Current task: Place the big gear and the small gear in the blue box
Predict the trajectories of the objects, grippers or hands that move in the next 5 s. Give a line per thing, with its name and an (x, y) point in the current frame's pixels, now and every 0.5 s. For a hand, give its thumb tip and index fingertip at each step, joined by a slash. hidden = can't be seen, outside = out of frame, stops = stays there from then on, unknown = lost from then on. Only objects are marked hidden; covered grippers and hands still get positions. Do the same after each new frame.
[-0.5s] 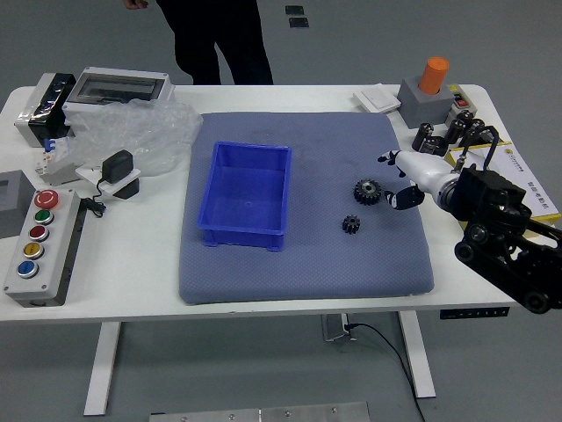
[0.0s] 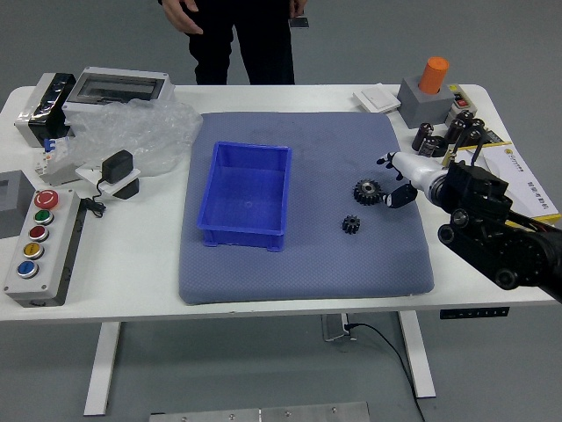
big black gear: (367, 192) (367, 189) (367, 187) (367, 185) (368, 182) (368, 180) (368, 178) (368, 175) (365, 161) (308, 132) (252, 153)
white and black robot hand: (384, 197)/(378, 163) (381, 196)/(376, 163) (379, 194)/(375, 163) (377, 193)/(374, 163) (375, 192)/(373, 163) (372, 191)/(371, 163) (370, 189)/(370, 163) (368, 188)/(369, 163) (363, 174)/(365, 150) (307, 149)/(308, 117) (252, 171)/(250, 136)
human hand on the left: (197, 11)/(202, 33) (198, 15)/(204, 34) (200, 19)/(207, 35) (202, 23)/(209, 36) (203, 28)/(211, 37) (205, 32)/(214, 38) (206, 36)/(216, 39) (208, 41)/(218, 41) (224, 40)/(234, 30) (238, 52)/(235, 55) (228, 61)/(235, 56)
human hand on the right: (292, 15)/(298, 16) (301, 24)/(307, 25) (311, 32)/(317, 34) (320, 41)/(326, 43) (330, 50)/(336, 51) (339, 58)/(346, 60) (349, 67)/(355, 69) (359, 76)/(365, 78) (364, 82)/(371, 84) (371, 83)/(377, 84) (364, 81)/(371, 84)

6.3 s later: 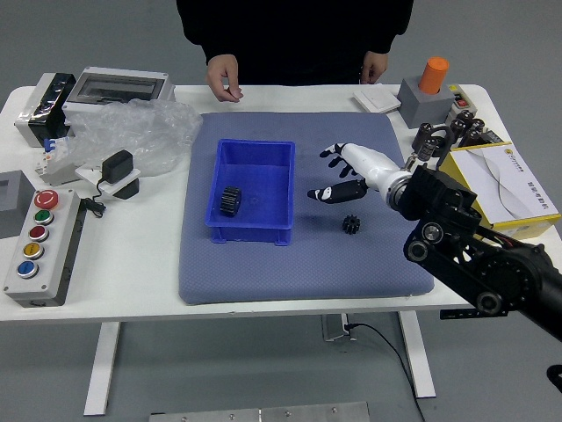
small black gear: (351, 224) (351, 224) (351, 224) (351, 224) (351, 224) (352, 224) (354, 222) (355, 209) (339, 168) (301, 149) (266, 158)
white and black robot hand: (309, 194)/(321, 155) (328, 217)/(338, 188) (333, 225)/(341, 201) (340, 232)/(344, 212) (342, 233)/(346, 215) (344, 232)/(346, 216) (348, 231)/(347, 214) (352, 218)/(348, 201) (338, 179)/(332, 158) (299, 161)/(293, 140) (264, 170)/(258, 149)
human hand on the left: (239, 96)/(236, 101) (232, 97)/(231, 104) (214, 84)/(212, 88) (198, 70)/(196, 72) (195, 63)/(195, 65) (204, 65)/(201, 68) (212, 66)/(206, 68) (215, 66)/(209, 68) (215, 66)/(209, 69) (218, 68)/(212, 70) (221, 70)/(215, 72)

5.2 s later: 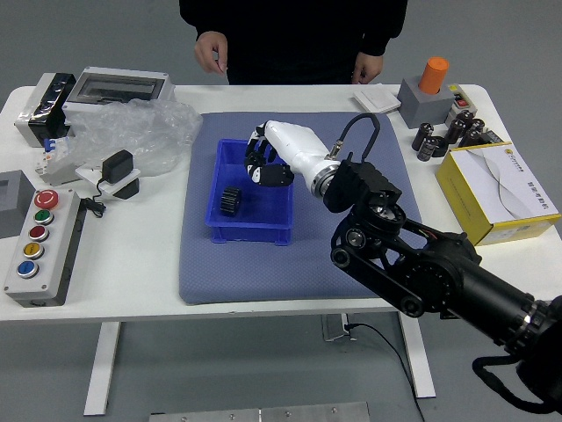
big black gear: (230, 200) (230, 200) (230, 200) (231, 200) (233, 198) (236, 195) (239, 193) (241, 191) (244, 188) (247, 186) (249, 183)
small black gear: (255, 163) (246, 207) (241, 216) (242, 216) (243, 213) (244, 211) (245, 208) (246, 206) (247, 203) (248, 201) (249, 199)
white and black robot hand: (253, 174)/(247, 153) (248, 182)/(243, 141) (270, 171)/(273, 126) (334, 156)/(343, 113) (347, 152)/(356, 109) (359, 149)/(369, 106) (372, 146)/(382, 102) (384, 142)/(395, 99) (397, 139)/(408, 95) (409, 135)/(421, 91) (421, 132)/(434, 88)
human hand on the left: (222, 70)/(216, 73) (227, 68)/(222, 72) (235, 73)/(229, 78) (264, 96)/(258, 106) outside outside outside outside outside outside outside
human hand on the right: (355, 82)/(362, 84) (357, 82)/(364, 84) (364, 82)/(372, 84) (373, 80)/(380, 83) (361, 77)/(368, 80) (349, 74)/(356, 77) (337, 71)/(344, 75) (325, 68)/(332, 72) (313, 65)/(319, 69) (301, 62)/(307, 66) (289, 59)/(295, 63)

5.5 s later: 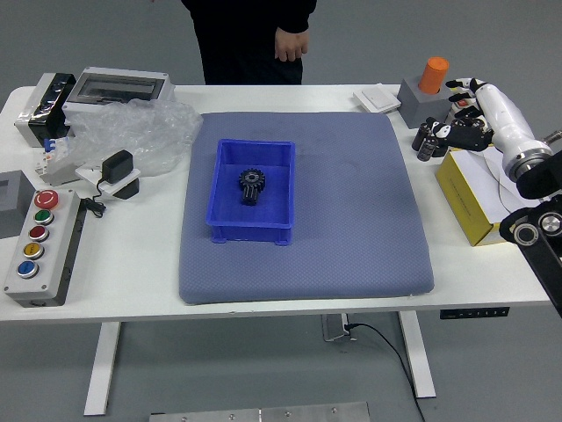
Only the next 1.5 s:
white and black robot hand: (434, 128)/(447, 84) (442, 126)/(455, 83) (455, 120)/(470, 76) (458, 122)/(473, 76)
human hand on the left: outside (167, 9)/(165, 15) (177, 19)/(172, 25) (198, 29)/(198, 35)
human hand on the right: (277, 56)/(283, 61) (243, 41)/(249, 47) (234, 22)/(238, 30) (239, 80)/(249, 87)

